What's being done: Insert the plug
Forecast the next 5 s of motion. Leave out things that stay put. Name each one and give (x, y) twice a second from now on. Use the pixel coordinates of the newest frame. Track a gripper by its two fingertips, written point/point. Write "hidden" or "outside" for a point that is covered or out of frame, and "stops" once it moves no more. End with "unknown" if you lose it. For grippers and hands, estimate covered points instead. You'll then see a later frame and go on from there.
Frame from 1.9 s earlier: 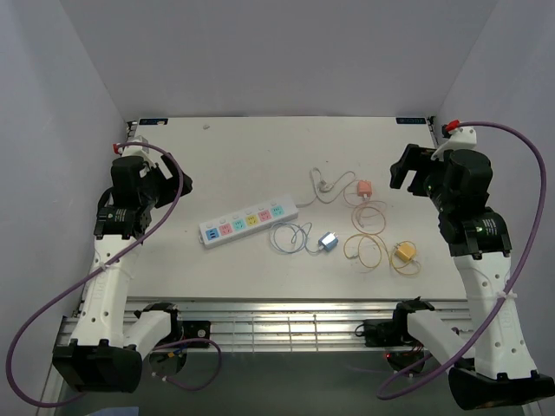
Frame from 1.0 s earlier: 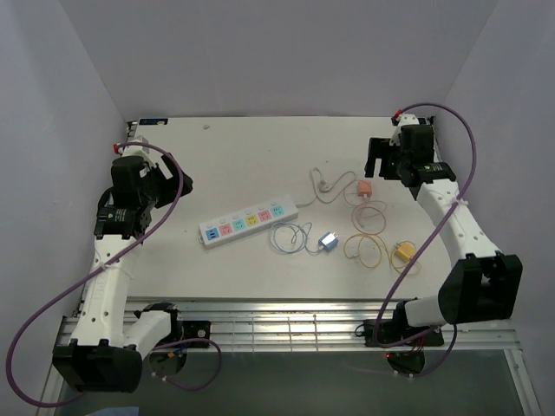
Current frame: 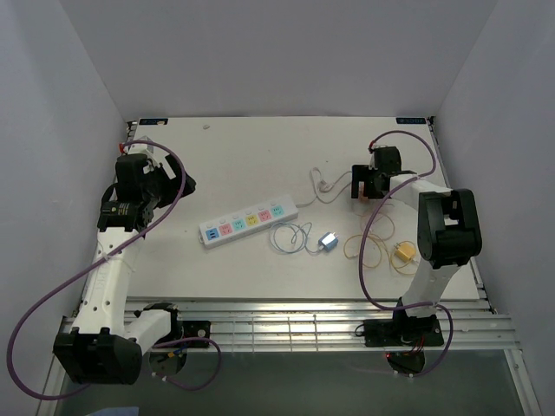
pink charger plug: (364, 188) (365, 190) (367, 193) (332, 197) (300, 211) (291, 218) (292, 216) (283, 206) (283, 195) (284, 187) (287, 188)
robot's left gripper: (166, 193)/(193, 181) (166, 193)/(193, 181) (168, 193)/(194, 181) (199, 189)/(219, 183) (267, 218)/(282, 216) (276, 215)/(291, 209) (286, 215)/(292, 213) (279, 213)/(284, 210) (281, 191)/(286, 188) stops
robot's right gripper: (355, 194)/(381, 194) (358, 197)/(378, 196) (367, 203)/(372, 202) (336, 195)/(342, 193) (299, 224)/(303, 218) (292, 230)/(296, 223) (291, 226)/(294, 219) (294, 232)/(311, 217) (281, 242)/(290, 238) (285, 211)/(294, 211) (287, 197)/(294, 200)

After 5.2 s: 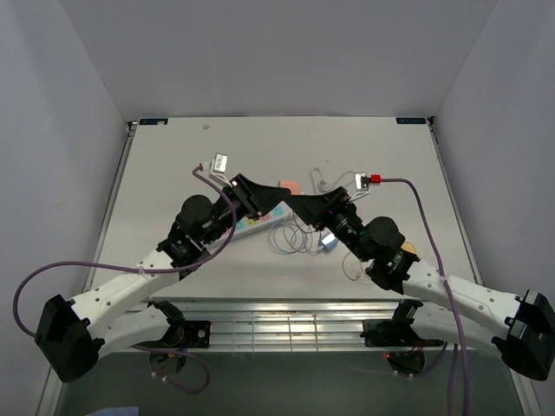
pink charger plug: (289, 189) (290, 190) (290, 190) (290, 190) (291, 190) (296, 179) (290, 172) (285, 208) (320, 149) (307, 157) (272, 183)
robot's left gripper: (285, 190)/(289, 189) (287, 190)/(290, 189) (290, 191)/(292, 190) (289, 191)/(291, 190) (290, 192)/(292, 192) (283, 206)/(296, 205) (235, 225)/(256, 218) (212, 245)/(239, 231) (193, 230)/(216, 212) (195, 234)/(218, 217) (189, 249)/(206, 232)
robot's right gripper: (285, 195)/(291, 198) (291, 191)/(294, 193) (294, 188)/(296, 189) (294, 186)/(296, 187) (296, 186)/(297, 186) (303, 181)/(307, 179) (284, 163)/(291, 154) (283, 212)/(278, 203) (311, 155)/(311, 146) (306, 150)/(308, 141) (265, 184)/(265, 176)

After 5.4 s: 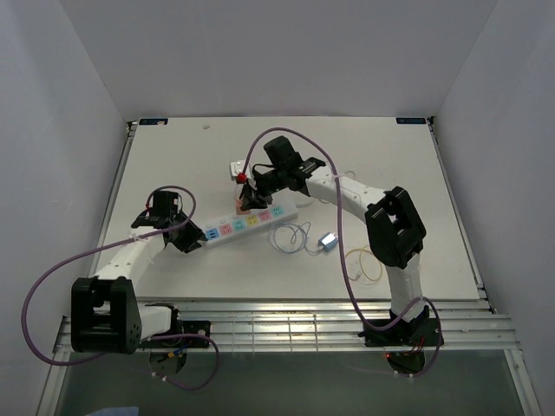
pink charger plug: (242, 206) (230, 216) (224, 218) (223, 220) (222, 220) (220, 220) stops
robot's right gripper: (240, 207)/(239, 199) (230, 220)/(228, 211) (221, 219)/(218, 211) (222, 224)/(218, 216) (222, 224)/(219, 216) (221, 225)/(217, 217) (216, 223)/(213, 215) stops

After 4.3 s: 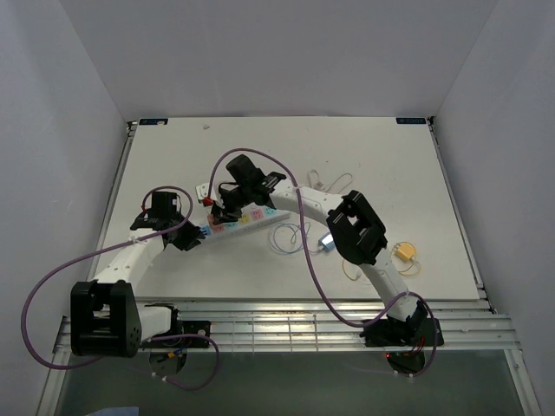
robot's left gripper: (199, 241)/(203, 236) (198, 241)/(201, 237) (198, 237)/(200, 233) (197, 236)/(200, 232) (196, 236)/(199, 232) (184, 226)/(196, 210) (167, 209)/(186, 186) (181, 221)/(203, 204) (203, 238)/(222, 223) (222, 239)/(244, 227) (222, 235)/(244, 225)
robot's right gripper: (215, 224)/(213, 216) (217, 223)/(216, 215) (215, 222)/(215, 214) (214, 222)/(215, 214) (214, 222)/(215, 214) (219, 230)/(223, 214) (227, 217)/(240, 192) (308, 228)/(335, 219) (358, 243)/(385, 253) (400, 241)/(423, 260) (394, 224)/(421, 232)

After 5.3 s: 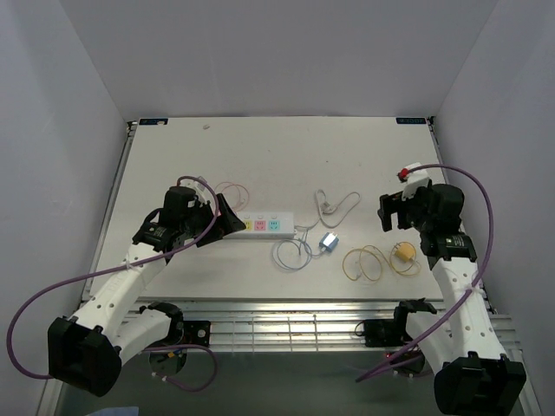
yellow charger plug: (405, 252) (405, 252) (405, 252) (405, 252) (404, 251) (398, 227) (362, 209) (304, 222) (291, 222) (288, 218) (286, 208)
robot's left gripper: (222, 235)/(244, 225) (219, 233)/(241, 224) (217, 234)/(239, 224) (216, 233)/(238, 223) (215, 234)/(238, 223) (215, 234)/(238, 223) (228, 228)/(248, 221) (277, 224)/(295, 225) (277, 217)/(297, 218) (288, 220)/(295, 221) (282, 208)/(289, 207)
robot's right gripper: (379, 211)/(406, 200) (384, 243)/(402, 223) (385, 255)/(402, 237) (396, 262)/(415, 244) (402, 255)/(412, 246) (400, 233)/(410, 225) (356, 201)/(365, 189) (296, 235)/(299, 220) (288, 228)/(292, 213) (288, 228)/(292, 212) (309, 236)/(329, 210)

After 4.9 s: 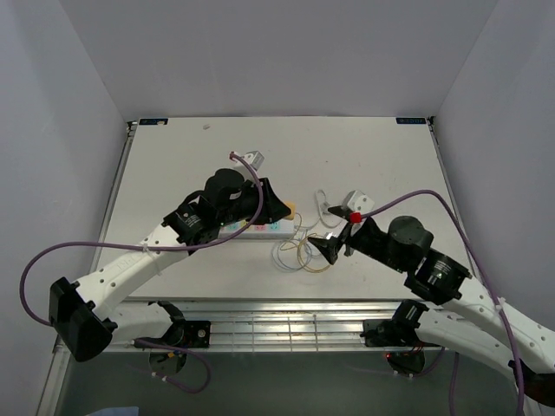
yellow charger plug: (285, 211) (288, 193) (287, 197) (286, 203) (289, 200) (291, 200) (293, 198) (295, 198) (295, 194) (270, 192) (257, 209)
robot's left gripper: (282, 210)/(290, 210) (285, 193)/(293, 192) (286, 200)/(292, 198) (283, 204)/(288, 201) (288, 202)/(292, 199) (290, 204)/(294, 201) (291, 199)/(295, 197) (285, 206)/(298, 198) (268, 209)/(286, 200) (215, 211)/(239, 194) (179, 231)/(195, 208)
robot's right gripper: (308, 236)/(326, 209) (295, 233)/(306, 218) (296, 223)/(297, 219) (297, 210)/(298, 212) (300, 201)/(299, 203) (296, 201)/(296, 202) (297, 197)/(297, 198) (301, 199)/(301, 198) (301, 195)/(306, 193) (272, 192)/(279, 184) (256, 212)/(257, 203)

